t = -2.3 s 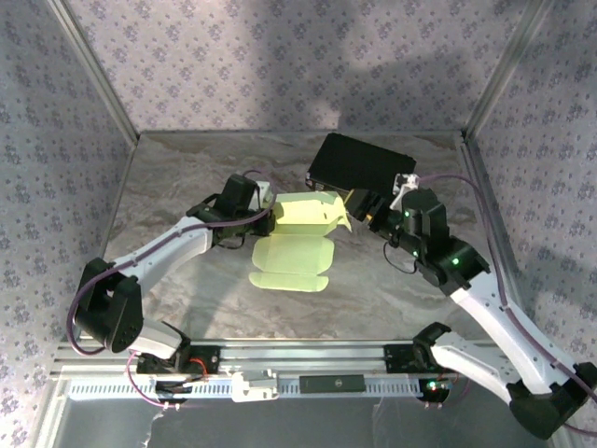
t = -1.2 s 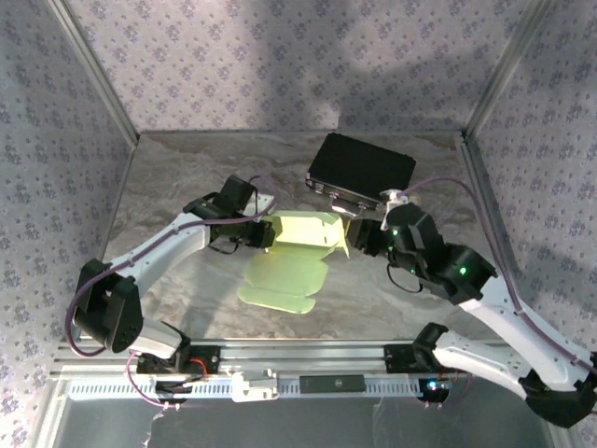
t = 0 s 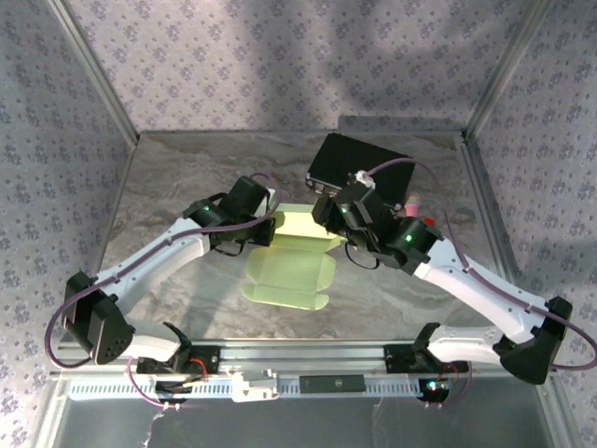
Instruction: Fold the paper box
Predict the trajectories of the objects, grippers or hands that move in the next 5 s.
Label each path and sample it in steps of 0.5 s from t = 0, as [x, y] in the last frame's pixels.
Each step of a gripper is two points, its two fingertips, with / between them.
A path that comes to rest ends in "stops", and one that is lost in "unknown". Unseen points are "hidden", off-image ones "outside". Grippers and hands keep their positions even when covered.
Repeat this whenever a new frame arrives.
light green paper box: [296, 251] [298, 250] [298, 251] [300, 247] [300, 246] [299, 242] [298, 237] stops
robot's left gripper: [268, 233]/[270, 233] [269, 232]/[270, 232] [268, 232]/[270, 232] [268, 227]/[270, 227] [267, 227]/[269, 228] [269, 228]/[271, 229] [267, 219]/[269, 220] [277, 220]/[278, 220] stops
robot's right gripper: [318, 207]/[332, 213] [320, 210]/[329, 214] [323, 210]/[335, 218] [334, 243]/[348, 249] [322, 233]/[334, 238] [313, 229]/[323, 234] [354, 189]/[366, 191] [359, 208]/[362, 209] [345, 212]/[347, 213] [335, 214]/[338, 214] [329, 216]/[335, 214]

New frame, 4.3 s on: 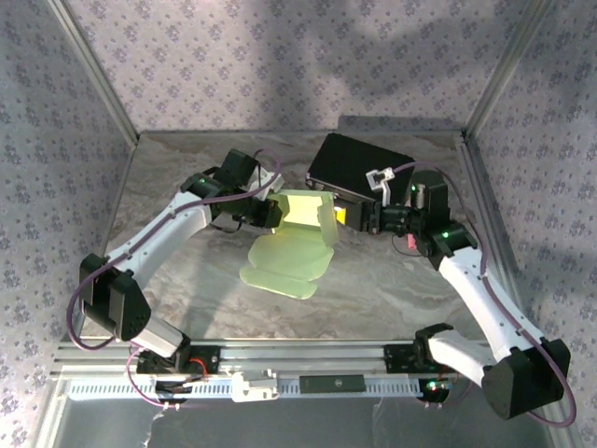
light green paper box: [295, 239] [295, 239] [296, 238] [297, 238] [298, 238] [299, 238] [304, 236] [309, 235] stops
robot's right gripper: [336, 215]/[339, 215] [329, 216]/[334, 215] [328, 215]/[336, 213] [328, 215]/[340, 212] [326, 216]/[338, 212] [329, 214]/[338, 211] [338, 209]/[339, 209] [343, 206]/[344, 206] [345, 206]/[347, 206] stops

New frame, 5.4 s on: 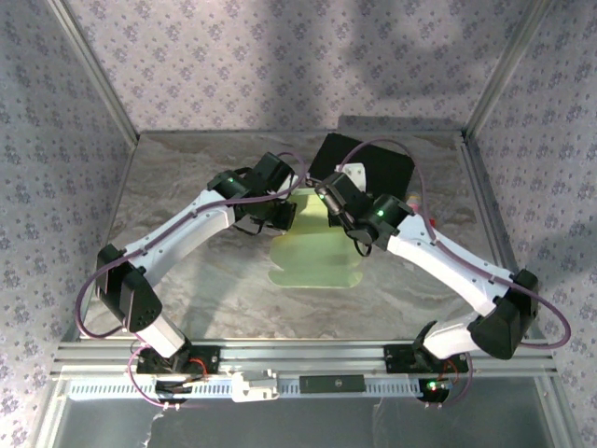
robot's right gripper: [347, 203]/[348, 203] [348, 201]/[350, 201] [348, 201]/[351, 201] [351, 197]/[352, 197] [347, 200]/[357, 199] [342, 218]/[354, 217] [348, 214]/[351, 214] [349, 214]/[352, 214] [343, 209]/[361, 209] [347, 209]/[349, 209] [350, 211]/[352, 211]

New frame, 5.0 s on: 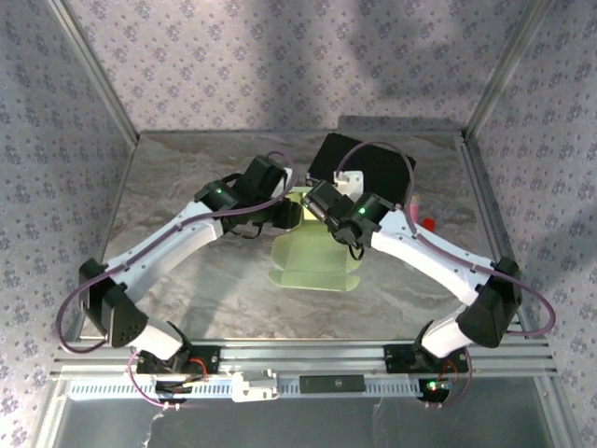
light green paper box: [315, 236] [315, 237] [312, 236] [312, 238] [307, 237] [306, 238] [305, 239] [308, 235] [313, 228] [312, 220] [308, 227]
robot's left gripper: [285, 214]/[296, 216] [280, 213]/[291, 215] [290, 208]/[291, 208] [288, 209]/[293, 210] [288, 206]/[289, 206] [278, 202]/[290, 204] [283, 200]/[284, 200] [271, 201]/[295, 206] [240, 220]/[260, 214] [269, 256]/[290, 249] [270, 259]/[292, 251]
robot's right gripper: [350, 211]/[352, 211] [350, 212]/[352, 212] [350, 213]/[352, 213] [348, 214]/[350, 214] [345, 214]/[347, 214] [343, 214]/[345, 214] [342, 215]/[344, 216] [342, 215]/[344, 215] [352, 226]/[353, 226] [344, 230]/[345, 232] [345, 234]/[346, 236]

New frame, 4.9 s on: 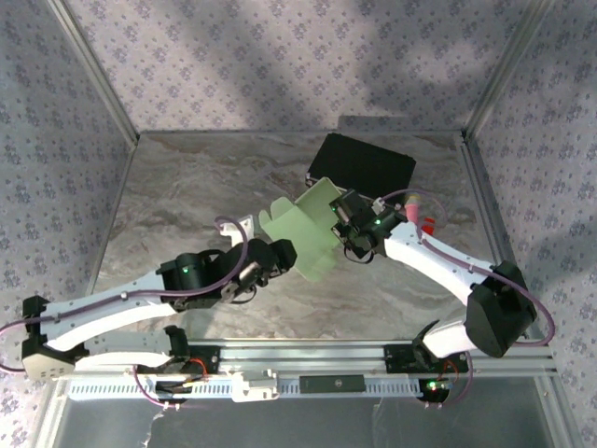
light green paper box: [308, 227] [310, 227] [279, 233] [296, 251] [317, 264] [309, 266] [304, 266] [303, 266] [300, 262] [296, 259] [296, 258]
robot's left gripper: [268, 257]/[290, 249] [282, 250]/[292, 246] [278, 243]/[279, 243] [277, 237]/[278, 237] [298, 250]/[299, 251] [293, 239]/[293, 240] [293, 237]/[296, 240] [298, 234]/[301, 237] [298, 227]/[298, 228] [299, 227]/[299, 227] [296, 227]/[298, 235]
robot's right gripper: [345, 235]/[346, 236] [342, 236]/[343, 237] [333, 233]/[347, 250] [351, 215]/[367, 223] [357, 225]/[374, 228] [345, 240]/[358, 241] [338, 244]/[350, 244] [332, 239]/[349, 235] [329, 236]/[343, 231] [334, 246]/[349, 232] [323, 239]/[335, 224]

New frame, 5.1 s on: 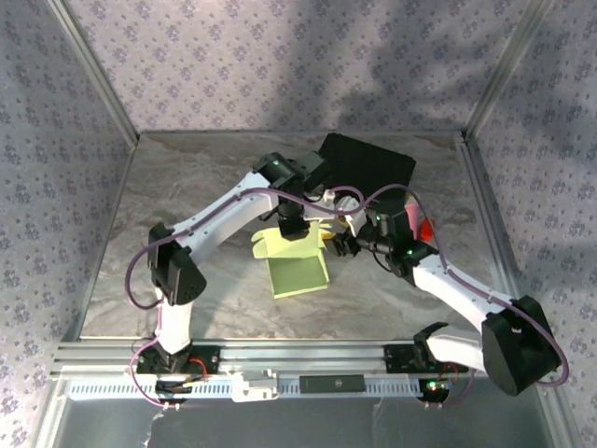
robot's left gripper: [295, 225]/[297, 235] [271, 200]/[282, 216] [246, 225]/[259, 231] [253, 238]/[265, 244] [255, 247]/[265, 253] [254, 247]/[263, 253] [253, 249]/[260, 253] [255, 253]/[260, 256] [260, 243]/[260, 244] stops
robot's right gripper: [322, 237]/[334, 221] [323, 228]/[335, 214] [323, 218]/[333, 211] [320, 227]/[328, 220] [319, 231]/[325, 225] [323, 231]/[327, 227] [323, 228]/[325, 226] [324, 228]/[325, 227] [324, 230]/[327, 227] [327, 237]/[332, 232] [330, 234]/[333, 232]

